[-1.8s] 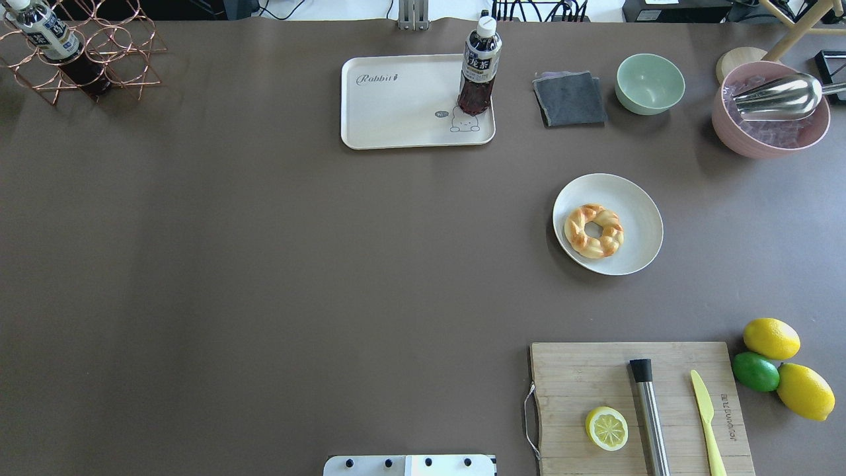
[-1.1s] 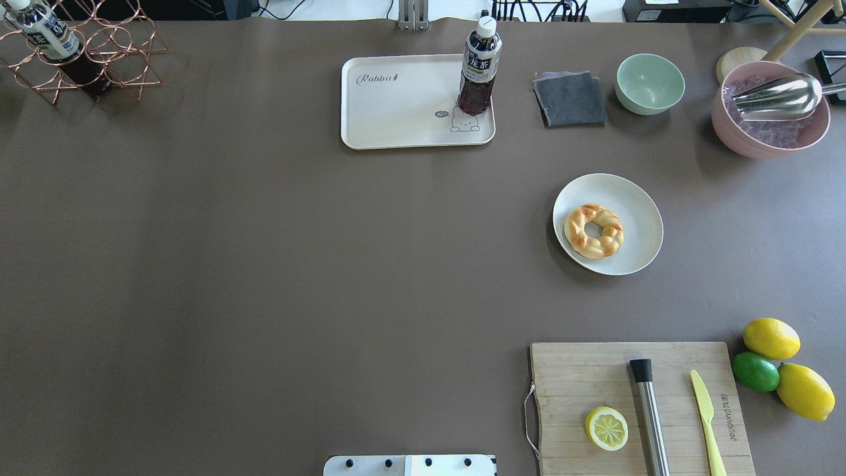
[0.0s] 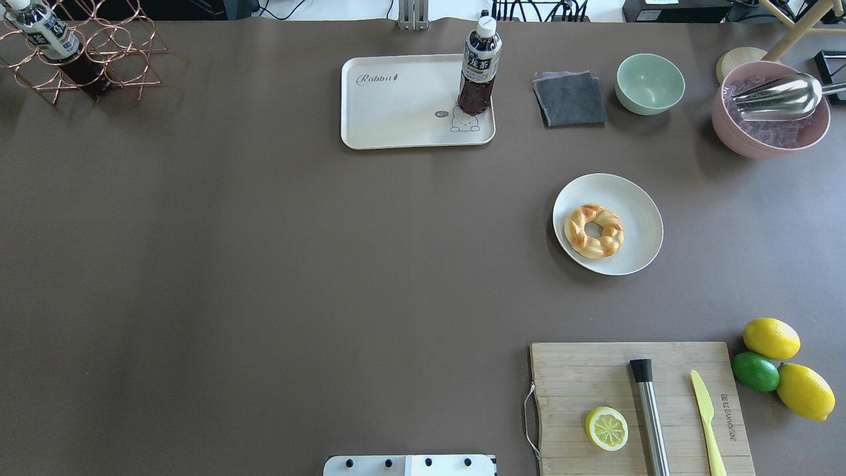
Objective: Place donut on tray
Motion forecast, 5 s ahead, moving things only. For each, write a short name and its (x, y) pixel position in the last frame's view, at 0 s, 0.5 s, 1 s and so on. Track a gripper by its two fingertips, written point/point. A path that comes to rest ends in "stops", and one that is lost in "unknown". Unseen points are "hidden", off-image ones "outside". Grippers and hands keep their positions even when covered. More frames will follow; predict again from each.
white round plate: (608, 225) (608, 225) (608, 225) (608, 225) (608, 225) (607, 227) (605, 230) (580, 217) (520, 181) (400, 176) (272, 194)
golden twisted donut: (594, 231) (594, 231) (594, 231) (594, 231) (594, 231) (593, 235) (593, 239) (568, 228) (507, 192) (384, 178) (257, 190)
robot's left gripper: outside outside outside outside outside outside outside outside outside outside outside/(4, 133)
robot's right gripper: outside outside (836, 178)/outside (720, 207)/(765, 207) (648, 222)/(687, 229) (642, 237)/(678, 243) (645, 239)/(670, 244) (643, 224)/(646, 225) (582, 187)/(584, 188) (458, 189)/(460, 190) (328, 221)/(331, 223)

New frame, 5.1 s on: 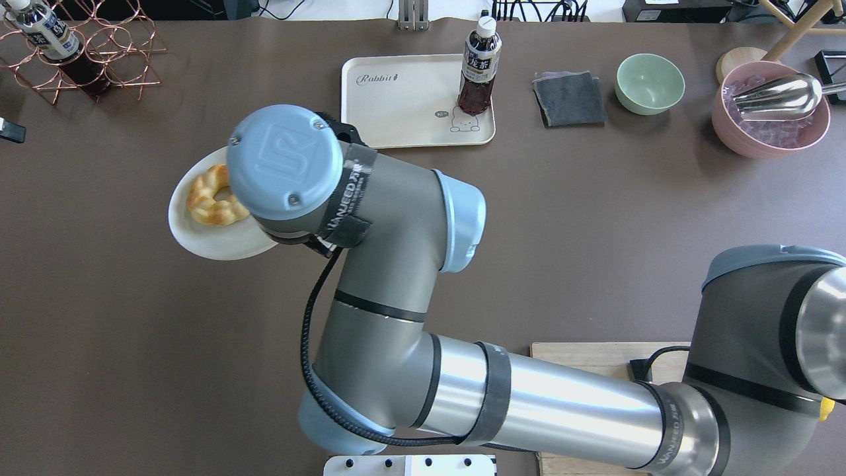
white round plate: (235, 201) (183, 208) (167, 204) (162, 193) (159, 187) (156, 181) (153, 178) (151, 178) (161, 165) (222, 117) (315, 82)
golden twisted donut: (221, 196) (172, 203) (155, 196) (150, 182) (147, 177) (144, 172) (142, 172) (142, 178) (154, 168) (213, 123) (305, 90)
robot's left gripper: outside/(23, 136) (20, 156)/(57, 147) (30, 164)/(63, 156) (80, 187)/(86, 185) (81, 194)/(90, 191) (84, 194)/(90, 192) (86, 193)/(87, 193) (85, 192)/(87, 192) (98, 180)/(99, 180) (163, 137)/(165, 137) (262, 109)/(264, 108)
robot's right gripper: (295, 228)/(298, 230) (231, 252)/(234, 255) (222, 248)/(224, 250) (216, 236)/(219, 238) (211, 227)/(214, 230) (210, 227)/(213, 229) (208, 223)/(212, 226) (190, 194)/(233, 227) (217, 161)/(275, 204) (331, 121)/(389, 151) (494, 94)/(551, 104)

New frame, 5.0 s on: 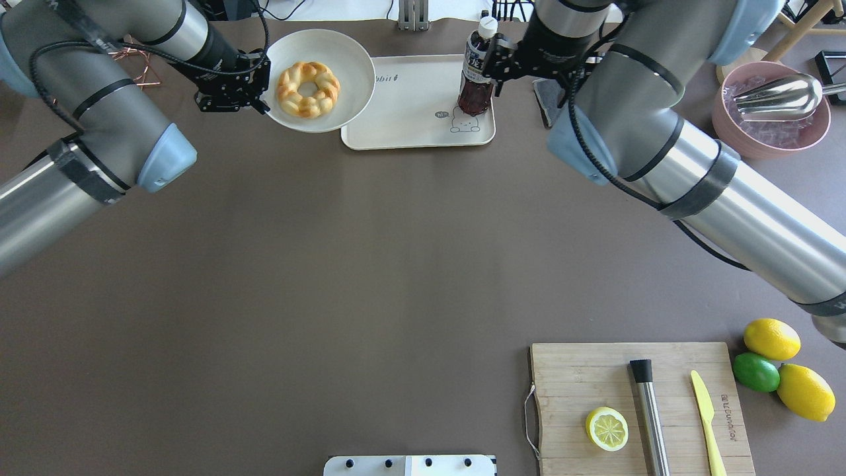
white round plate: (317, 81) (352, 53) (386, 67) (398, 86) stops
golden twisted donut: (308, 89) (346, 64) (381, 78) (394, 98) stops
robot's left gripper: (264, 108)/(266, 107) (312, 83)/(313, 82) (350, 99)/(351, 98) (354, 106)/(373, 94) (268, 124)/(312, 107) (85, 119)/(136, 121) outside outside outside outside outside
robot's right gripper: (498, 94)/(555, 104) (647, 111)/(702, 113) (744, 129)/(798, 125) (780, 138)/(834, 132) outside outside outside outside stops

